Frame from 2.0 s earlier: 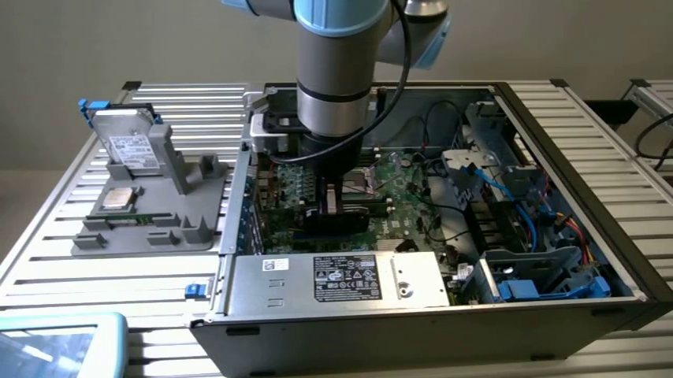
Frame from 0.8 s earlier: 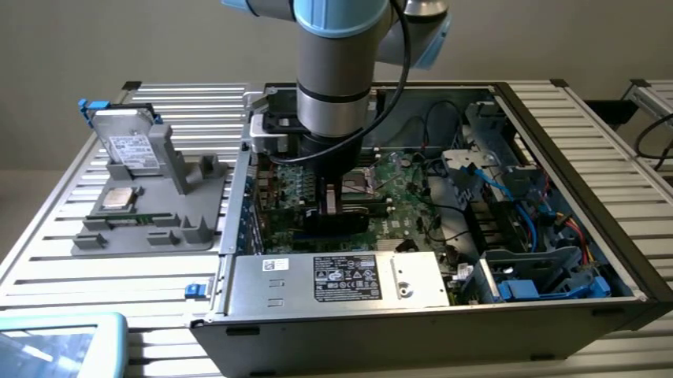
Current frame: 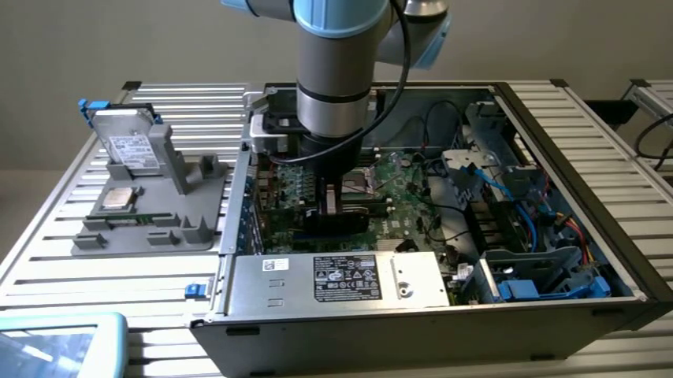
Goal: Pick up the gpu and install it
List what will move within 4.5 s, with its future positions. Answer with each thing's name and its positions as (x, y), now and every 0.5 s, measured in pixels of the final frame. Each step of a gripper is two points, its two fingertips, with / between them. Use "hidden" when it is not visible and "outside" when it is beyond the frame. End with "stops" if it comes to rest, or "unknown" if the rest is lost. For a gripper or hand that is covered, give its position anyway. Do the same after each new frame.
gripper: (322, 215)/(323, 224) (321, 214)/(322, 224) (321, 207)/(324, 227) (322, 198)/(325, 224) (321, 190)/(324, 217) (321, 182)/(324, 209) (321, 182)/(324, 209) (321, 182)/(324, 209) (321, 186)/(323, 207) (321, 193)/(322, 201)

